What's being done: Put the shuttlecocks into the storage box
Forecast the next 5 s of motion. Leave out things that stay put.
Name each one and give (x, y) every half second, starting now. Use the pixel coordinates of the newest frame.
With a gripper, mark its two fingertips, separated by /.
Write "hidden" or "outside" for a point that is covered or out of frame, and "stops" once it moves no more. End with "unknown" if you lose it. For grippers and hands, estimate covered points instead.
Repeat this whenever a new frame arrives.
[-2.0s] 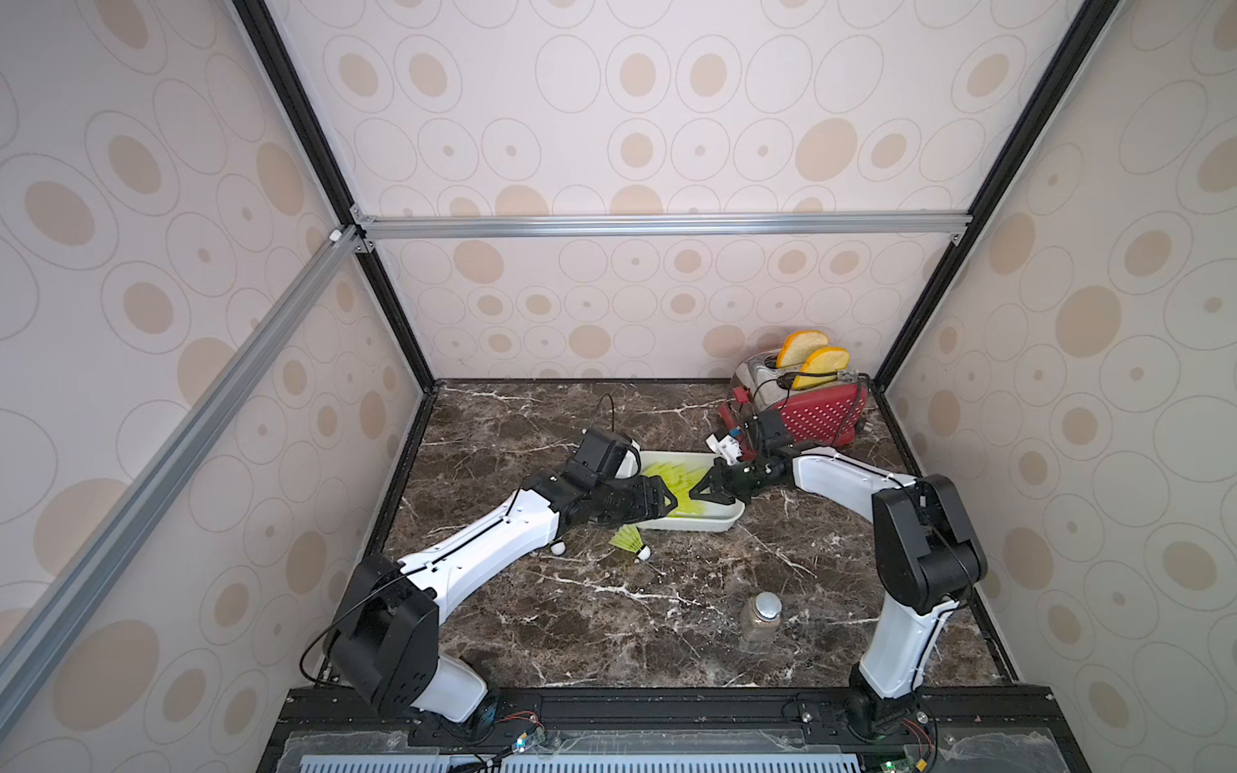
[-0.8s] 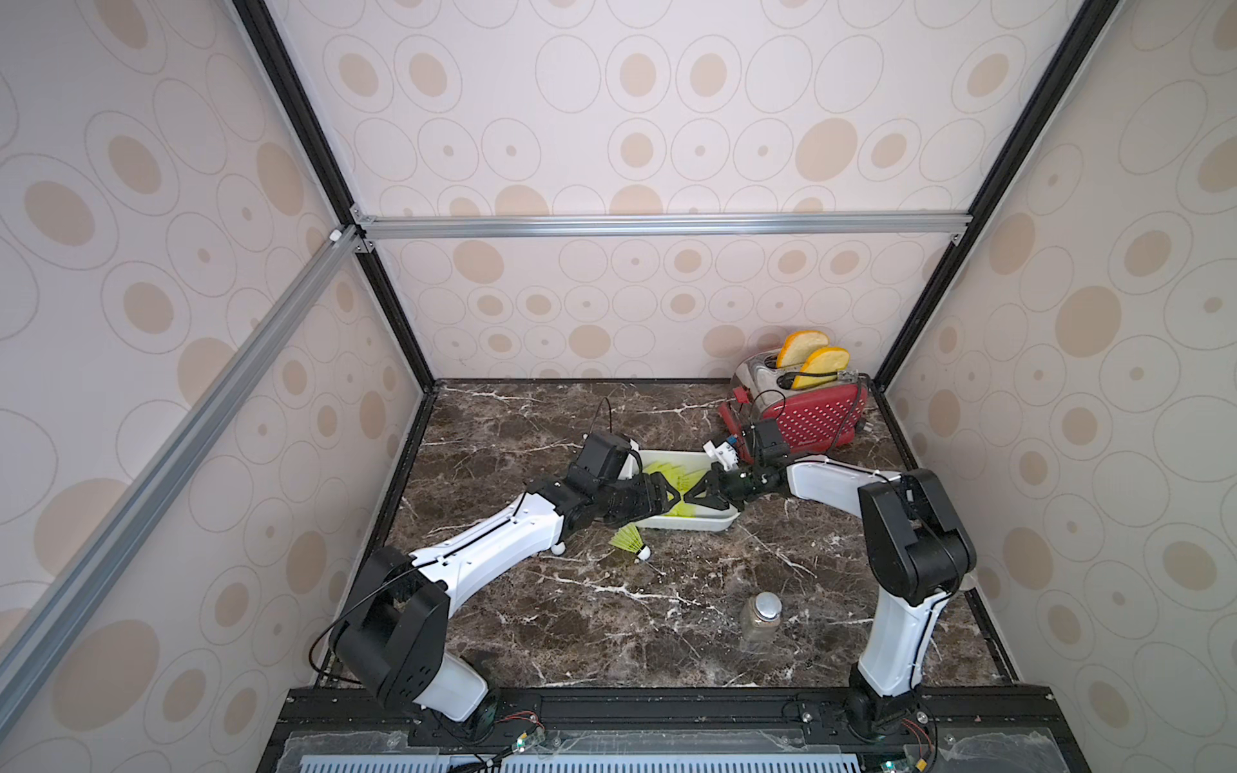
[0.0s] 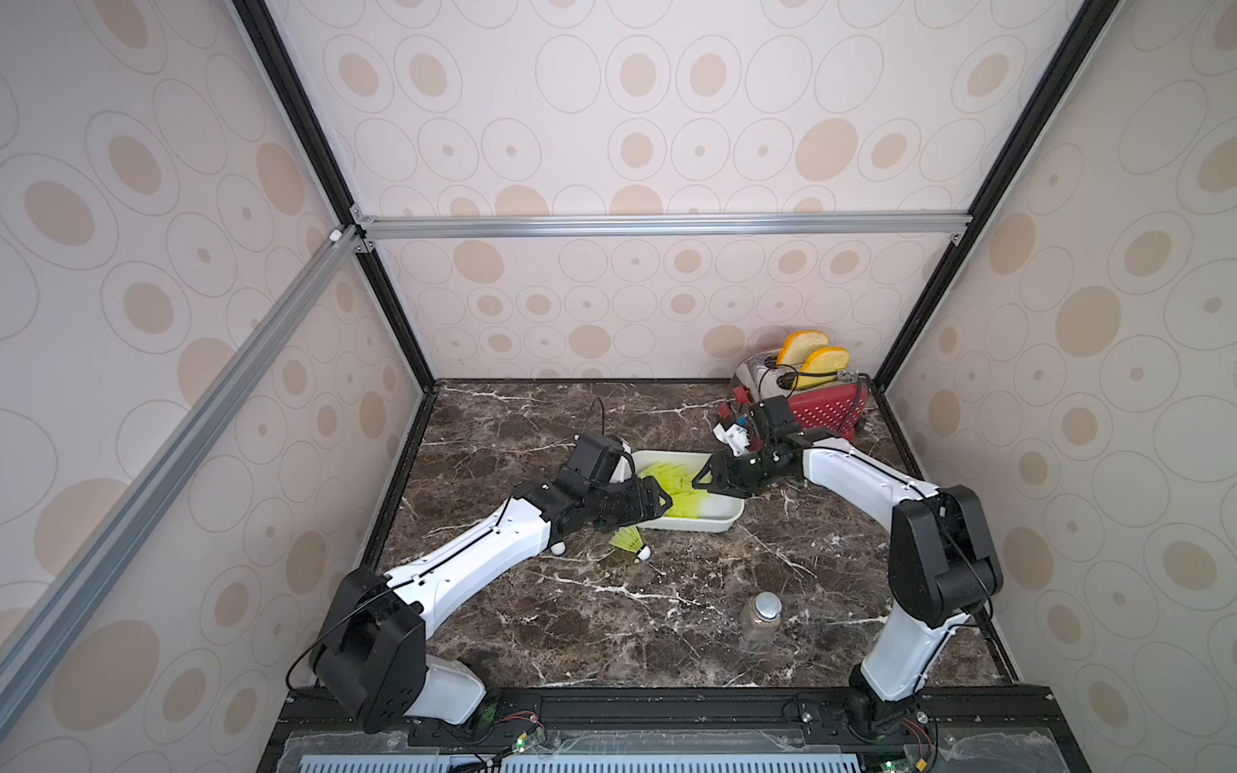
yellow shuttlecock: (630, 541) (630, 541) (630, 541) (630, 541) (633, 556) (640, 568) (644, 587) stops
robot's left gripper: (640, 514)/(671, 503) (598, 524)/(628, 512) (604, 537)/(624, 534) (620, 530)/(631, 529) (636, 534)/(636, 534) (654, 556)/(654, 556) (658, 577)/(667, 590) (653, 546)/(673, 570) (605, 578)/(632, 580) (564, 613)/(584, 603) (560, 623)/(579, 610)
robot's right gripper: (694, 483)/(707, 490) (698, 492)/(714, 495) (705, 499)/(721, 501) (706, 503)/(722, 505) (710, 509)/(726, 511) (729, 551)/(744, 554) (735, 553)/(752, 556) (730, 543)/(747, 545) (671, 555)/(685, 553) (653, 573)/(665, 569) (640, 586)/(650, 582)

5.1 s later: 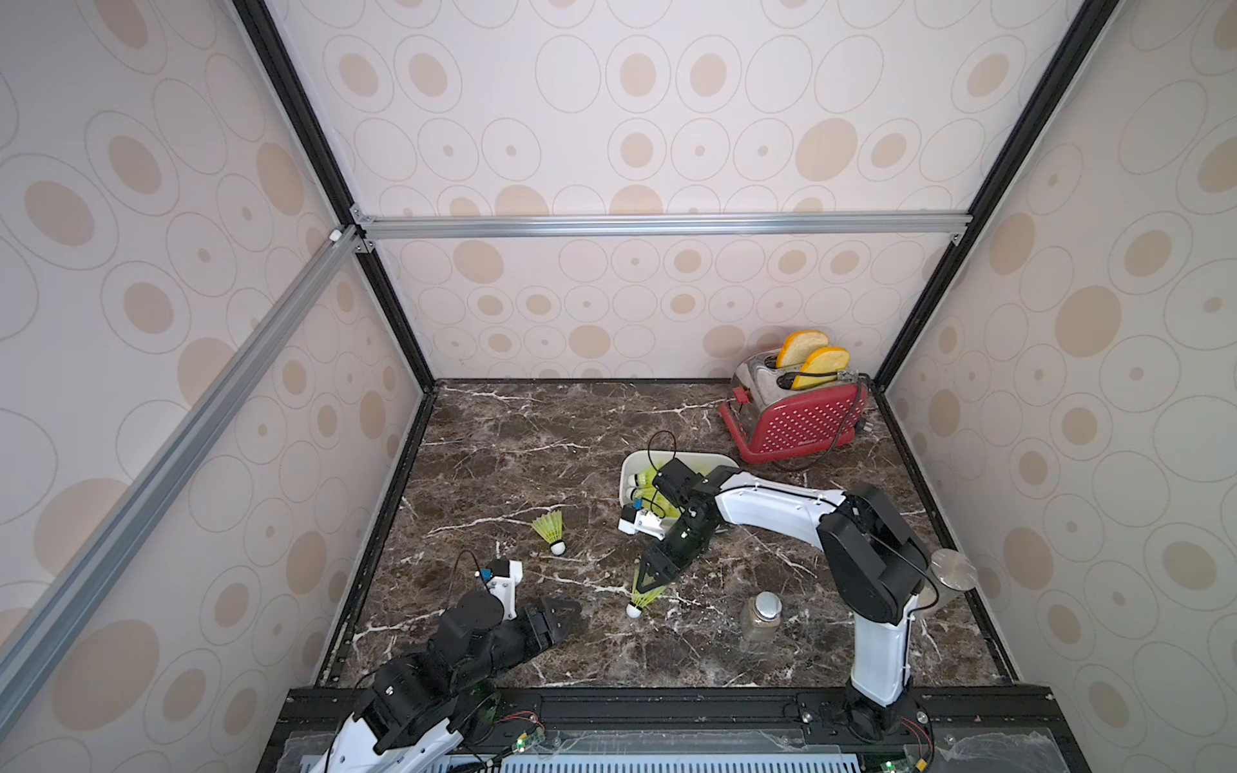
yellow shuttlecock: (644, 593) (655, 576) (695, 519) (734, 481) (727, 482) (713, 475) (702, 470) (699, 473) stops
robot's left gripper: (561, 623)/(580, 610) (566, 623)/(586, 610) (611, 563)/(634, 552) (644, 495)/(664, 483) stops
robot's right gripper: (639, 588)/(649, 584) (642, 591)/(642, 591) (702, 499)/(702, 499) (728, 481)/(728, 481) (722, 478)/(722, 478) (711, 472)/(711, 472) (699, 458)/(699, 458) (697, 469)/(697, 469) (694, 470)/(697, 474) (698, 472)/(708, 481) (707, 466)/(718, 475)

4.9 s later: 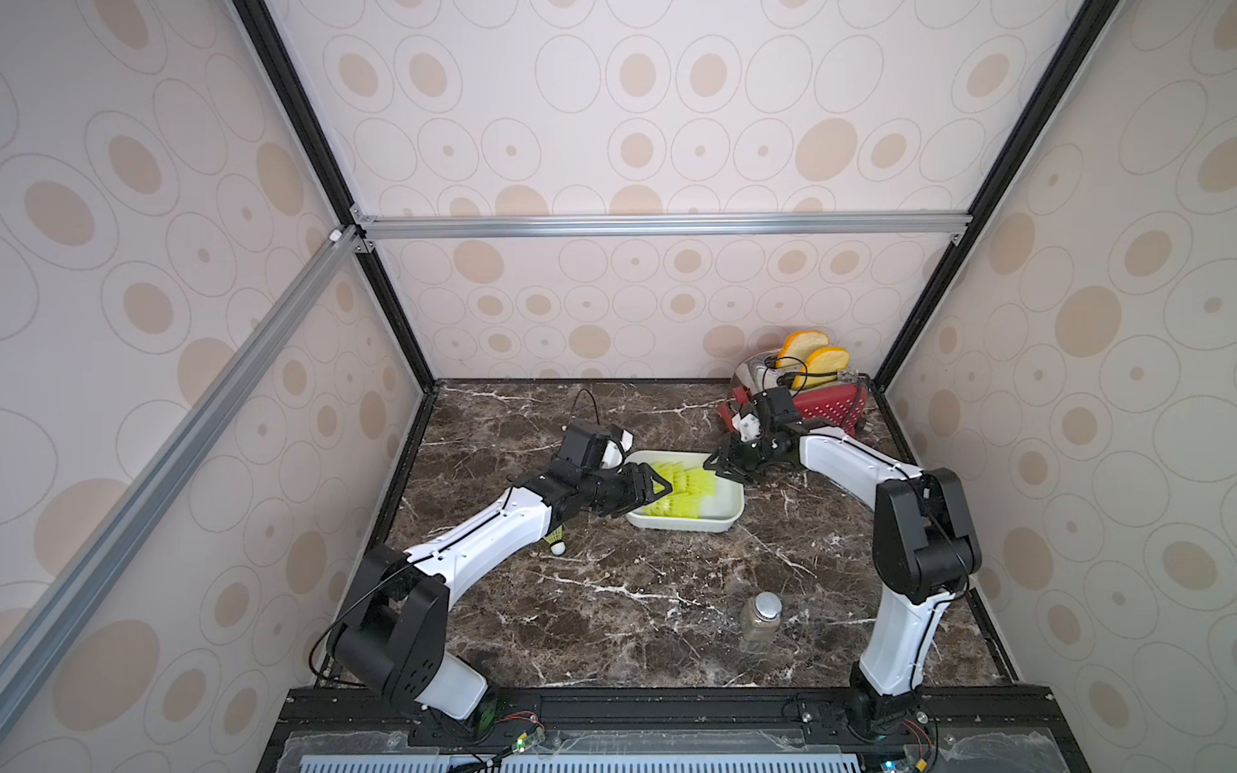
yellow shuttlecock: (551, 530) (551, 530) (551, 530) (551, 530) (561, 538) (574, 548) (581, 556) (570, 553) (562, 551) (567, 555) (573, 558)
robot's left gripper: (650, 498)/(669, 488) (622, 499)/(646, 488) (514, 532)/(541, 509) (519, 529)/(540, 504) (550, 504)/(569, 483) (580, 521)/(599, 502) (582, 522)/(602, 503) (533, 535)/(559, 516) (506, 630)/(536, 611) (508, 642)/(537, 629) (512, 638)/(541, 625)
robot's right gripper: (705, 465)/(716, 473) (712, 467)/(724, 476) (683, 463)/(700, 467) (612, 520)/(627, 516) (615, 507)/(630, 504) (637, 509)/(652, 507) (636, 516)/(651, 514) (602, 523)/(616, 521) (564, 520)/(577, 518) (557, 539)/(569, 535) (568, 549)/(576, 546)

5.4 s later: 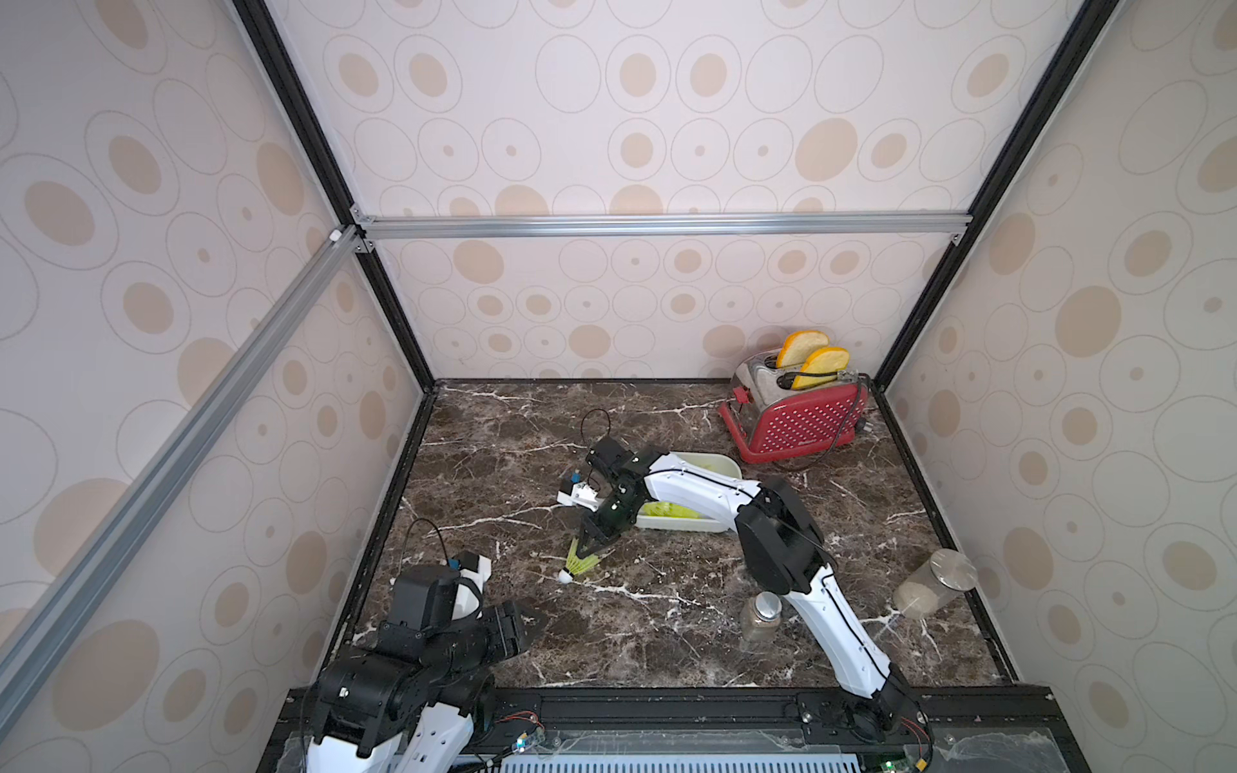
yellow shuttlecock: (578, 560) (651, 495) (715, 494) (723, 503) (712, 504) (704, 504) stops
robot's left gripper: (517, 633)/(545, 620) (544, 562)/(568, 547) (613, 522)/(636, 512) (635, 514)/(658, 505) (636, 512)/(658, 503) (635, 510)/(657, 501) (634, 509)/(657, 500) (634, 509)/(657, 500) (633, 509)/(657, 499) (632, 507)/(656, 497) (613, 475)/(655, 463)
robot's right gripper: (580, 555)/(580, 555) (640, 481)/(640, 481) (722, 492)/(722, 492) (720, 494)/(720, 494) (709, 493)/(709, 493) (699, 495)/(699, 495) (697, 500)/(697, 500) (695, 496)/(703, 504) (700, 493)/(711, 503) (711, 485)/(737, 502) (733, 448)/(776, 463)

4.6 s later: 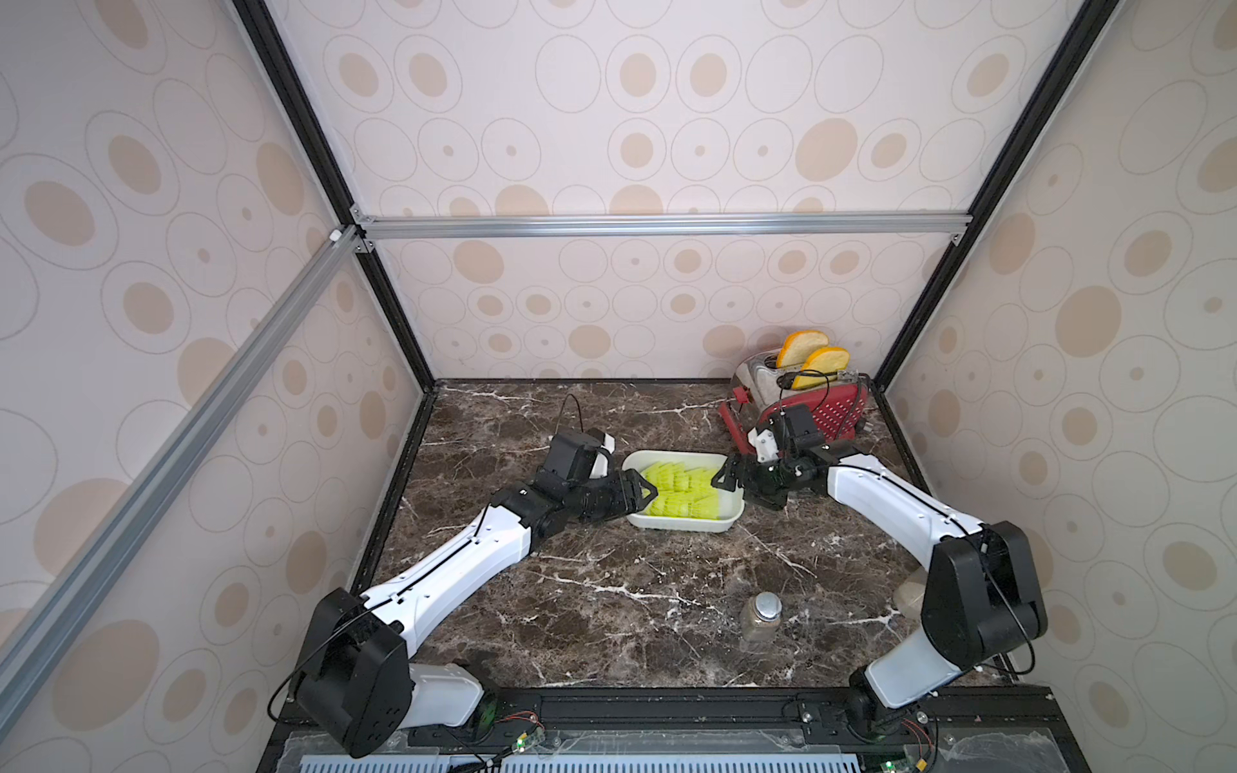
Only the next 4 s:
robot's left gripper: (632, 503)/(657, 493) (604, 468)/(648, 457) (508, 455)/(563, 444) (440, 481)/(492, 467) (450, 488)/(497, 480) stops
robot's right gripper: (714, 480)/(742, 498) (742, 445)/(787, 457) (800, 448)/(855, 456) (814, 470)/(868, 472) (817, 492)/(867, 493) stops

